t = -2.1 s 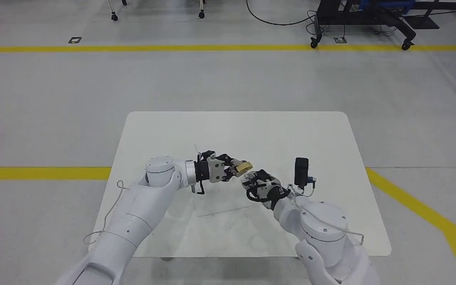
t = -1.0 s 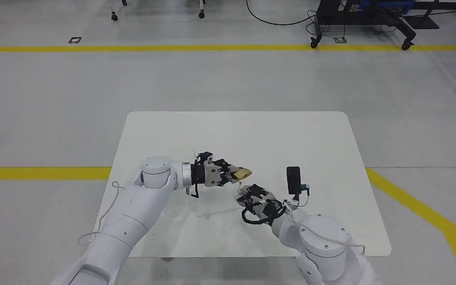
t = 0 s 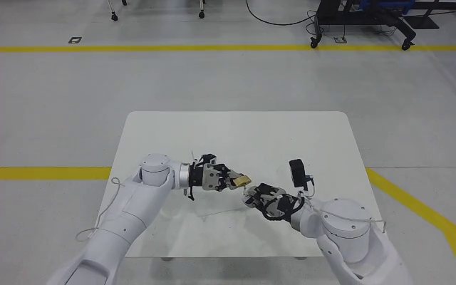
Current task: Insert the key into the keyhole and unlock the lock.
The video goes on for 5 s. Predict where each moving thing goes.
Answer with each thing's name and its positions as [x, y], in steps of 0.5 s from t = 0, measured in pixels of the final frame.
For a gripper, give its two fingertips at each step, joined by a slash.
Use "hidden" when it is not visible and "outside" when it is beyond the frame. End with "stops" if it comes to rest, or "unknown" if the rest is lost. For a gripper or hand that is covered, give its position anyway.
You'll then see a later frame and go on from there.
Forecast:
brass padlock: [239, 180] [236, 170] [236, 161] [240, 156] stops
small silver key: [246, 191] [249, 180] [251, 172] [250, 168] [248, 167] stops
robot's left gripper: [244, 179]/[244, 178] [244, 175]/[244, 175] [244, 158]/[244, 158] stops
robot's right gripper: [244, 189]/[244, 190] [247, 181]/[247, 181] [255, 169]/[255, 170] [254, 164]/[254, 164] [251, 164]/[251, 164] [251, 162]/[251, 162] [249, 164]/[249, 164] [246, 163]/[246, 163] [246, 153]/[252, 170] [248, 165]/[248, 165] [246, 162]/[246, 163]

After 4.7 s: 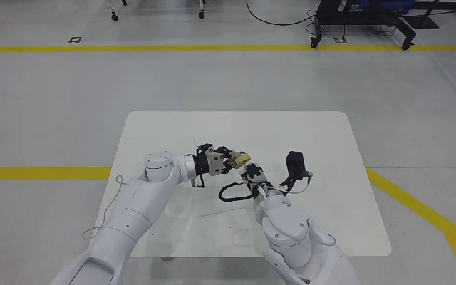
robot's left gripper: [246, 157]/[246, 156] [245, 156]/[245, 156] [241, 154]/[241, 153] [243, 151]/[243, 150] [244, 144]/[244, 144] [247, 148]/[246, 147] [246, 148]/[246, 148] [246, 148]/[246, 148] [246, 148]/[246, 148] [246, 148]/[246, 148] [242, 142]/[242, 142]
robot's right gripper: [247, 163]/[247, 163] [247, 162]/[247, 163] [244, 149]/[252, 176] [245, 146]/[249, 188] [263, 151]/[248, 178] [248, 159]/[241, 175] [246, 160]/[243, 167] [244, 163]/[244, 163] [244, 165]/[244, 166] [250, 165]/[249, 167] [272, 146]/[242, 185]

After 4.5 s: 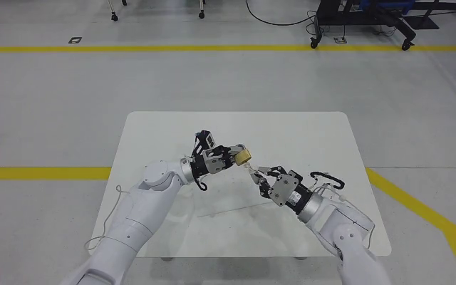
brass padlock: [242, 155] [241, 154] [240, 153] [239, 152] [240, 153] [239, 152] [233, 155] [229, 168] [224, 181] [222, 186] [222, 186]
small silver key: [247, 164] [246, 163] [245, 162] [244, 161] [248, 162] [247, 162] [240, 165] [233, 177] [226, 190] [224, 195] [224, 195]
robot's left gripper: [246, 148]/[246, 148] [242, 142]/[242, 142] [243, 143]/[242, 143] [244, 145]/[244, 145] [247, 146]/[247, 146] [241, 145]/[241, 145] [232, 144]/[232, 144] [224, 173]/[224, 173] [217, 183]/[229, 171] [193, 160]/[207, 142] [175, 169]/[189, 149]
robot's right gripper: [250, 165]/[249, 167] [272, 146]/[242, 185] [254, 155]/[242, 173] [249, 155]/[241, 167] [245, 161]/[244, 161] [253, 159]/[252, 160] [281, 139]/[258, 163] [291, 135]/[254, 173] [291, 135]/[254, 173] [291, 134]/[254, 172] [332, 125]/[308, 138]

